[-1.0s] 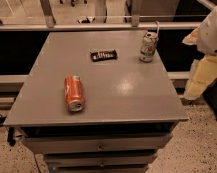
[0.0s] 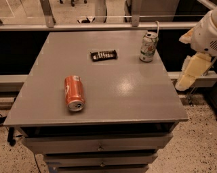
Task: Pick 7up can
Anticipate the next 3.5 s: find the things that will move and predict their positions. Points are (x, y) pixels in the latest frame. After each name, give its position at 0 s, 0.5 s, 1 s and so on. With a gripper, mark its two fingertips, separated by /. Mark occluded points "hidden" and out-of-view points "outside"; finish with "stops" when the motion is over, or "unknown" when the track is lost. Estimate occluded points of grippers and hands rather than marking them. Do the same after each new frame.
7up can: (149, 47) (149, 47) (149, 47) (149, 47) (149, 47) (149, 46) (146, 45) (140, 38)
robot gripper: (179, 88)/(180, 40) (169, 77)/(178, 37) (159, 68)/(174, 36) (152, 63)/(169, 35) (144, 58)/(163, 34) (142, 51)/(151, 38) (139, 47)/(143, 39) (132, 40)/(138, 31)

